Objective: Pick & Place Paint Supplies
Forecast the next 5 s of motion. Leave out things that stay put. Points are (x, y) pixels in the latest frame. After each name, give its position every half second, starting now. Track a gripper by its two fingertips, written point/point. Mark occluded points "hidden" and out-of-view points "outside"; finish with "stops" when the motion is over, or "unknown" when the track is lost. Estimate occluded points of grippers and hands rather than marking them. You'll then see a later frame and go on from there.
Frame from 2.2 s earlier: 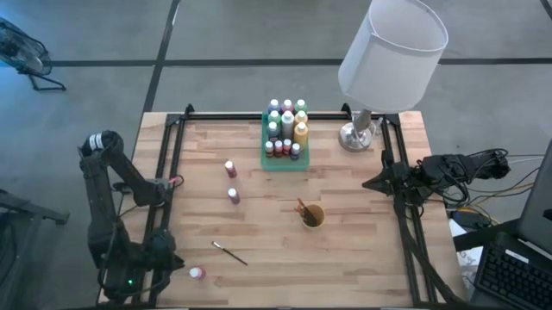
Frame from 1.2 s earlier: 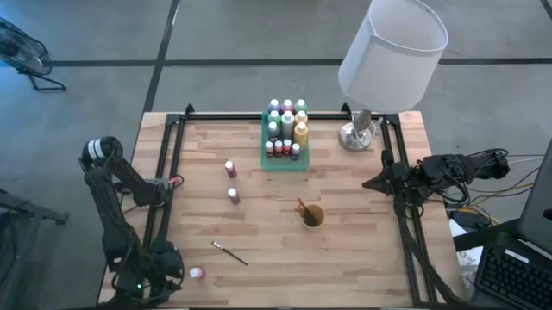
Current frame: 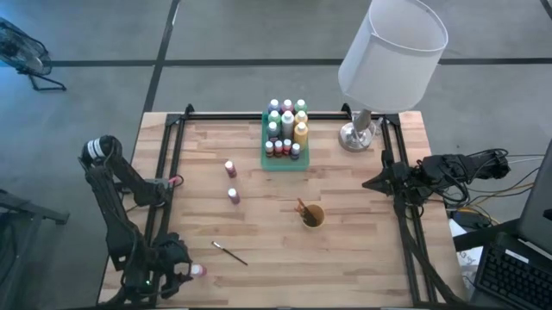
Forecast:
pink paint bottle with white cap: (198, 270) (198, 270) (198, 270) (198, 270) (199, 269) (199, 267) (202, 266) (221, 247) (252, 197) (265, 159) hidden
robot's left gripper: (190, 267)/(190, 283) (196, 263)/(196, 281) (197, 264)/(194, 282) (198, 261)/(196, 279) (198, 262)/(196, 280) (198, 267)/(197, 275) (198, 268)/(197, 276) (221, 246)/(221, 255) (252, 190)/(256, 198) (268, 150)/(273, 155) (276, 144)/(281, 149)

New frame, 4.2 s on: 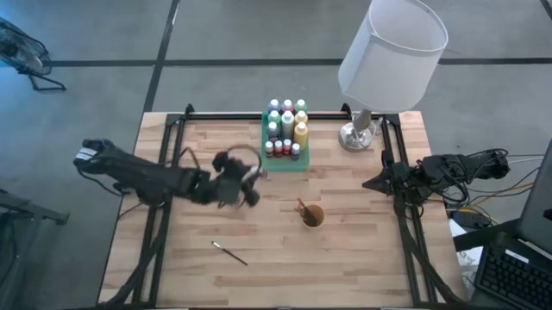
pink paint bottle with white cap: (256, 172) (272, 151) hidden hidden hidden hidden hidden hidden (272, 156) stops
robot's left gripper: (256, 166)/(261, 172) (271, 143)/(276, 148) (276, 145)/(281, 150) (267, 144)/(273, 148) (271, 149)/(276, 152) (271, 149)/(277, 152) (270, 148)/(278, 153) (270, 140)/(280, 147) (249, 142)/(258, 151) (228, 155)/(236, 165) (223, 184)/(226, 196)

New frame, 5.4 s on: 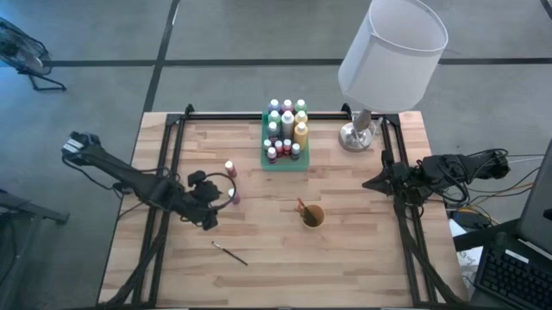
purple paint bottle with white cap: (234, 196) (234, 196) (234, 196) (234, 196) (234, 196) (234, 197) (234, 198) (235, 197) (245, 191) (269, 171) (282, 158)
robot's left gripper: (222, 194)/(225, 206) (225, 193)/(229, 205) (226, 189)/(230, 201) (230, 188)/(235, 199) (231, 187)/(236, 197) (232, 188)/(236, 197) (236, 190)/(239, 198) (236, 192)/(239, 198) (245, 184)/(248, 190) (271, 162)/(276, 167) (284, 144)/(289, 149)

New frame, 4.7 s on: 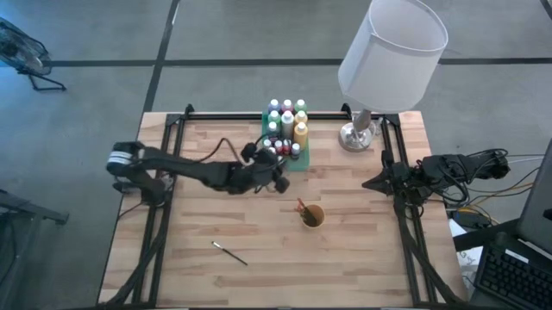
robot's left gripper: (281, 154)/(286, 159) (283, 143)/(288, 147) (281, 145)/(287, 149) (281, 147)/(287, 150) (281, 148)/(287, 151) (281, 146)/(288, 151) (282, 141)/(290, 147) (273, 137)/(281, 144) (245, 144)/(252, 154) (228, 159)/(234, 169) (221, 173)/(228, 184)

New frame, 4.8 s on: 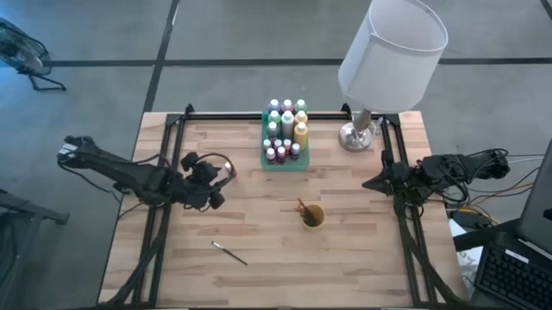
red paint bottle with white cap: (230, 169) (230, 169) (230, 169) (230, 169) (230, 169) (230, 169) (230, 169) (231, 169) (231, 169) (245, 183) (255, 188)
robot's left gripper: (221, 168)/(227, 177) (218, 175)/(226, 187) (216, 174)/(225, 183) (215, 167)/(225, 176) (219, 169)/(228, 178) (222, 169)/(231, 177) (226, 166)/(236, 173) (229, 162)/(239, 169) (232, 164)/(238, 168) (249, 179)/(252, 185) (259, 182)/(261, 190)

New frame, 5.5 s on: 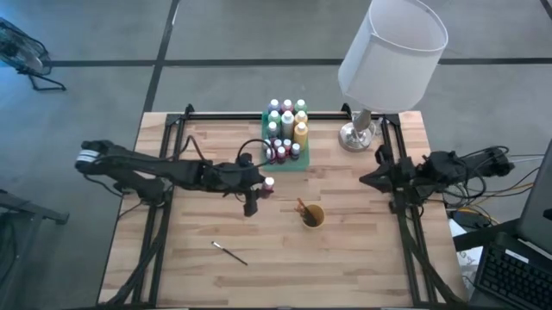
red paint bottle with white cap: (267, 188) (286, 192) (298, 193) (299, 191) (300, 191) (300, 191) (300, 185) (299, 172) (299, 159) (293, 156) (292, 156)
robot's left gripper: (272, 181)/(273, 189) (292, 188)/(293, 197) (304, 186)/(304, 196) (304, 185)/(304, 194) (304, 184)/(304, 194) (305, 183)/(305, 193) (305, 183)/(305, 193) (294, 166)/(297, 183) (270, 157)/(276, 173) (255, 155)/(263, 169) (253, 155)/(261, 169)
robot's right gripper: (360, 180)/(360, 180) (334, 188)/(334, 186) (321, 197)/(320, 185) (307, 196)/(307, 179) (300, 196)/(300, 178) (299, 191)/(299, 181) (299, 190)/(299, 183) (299, 184)/(299, 177) (298, 159)/(300, 154) (290, 151)/(293, 147) (286, 153)/(290, 149)

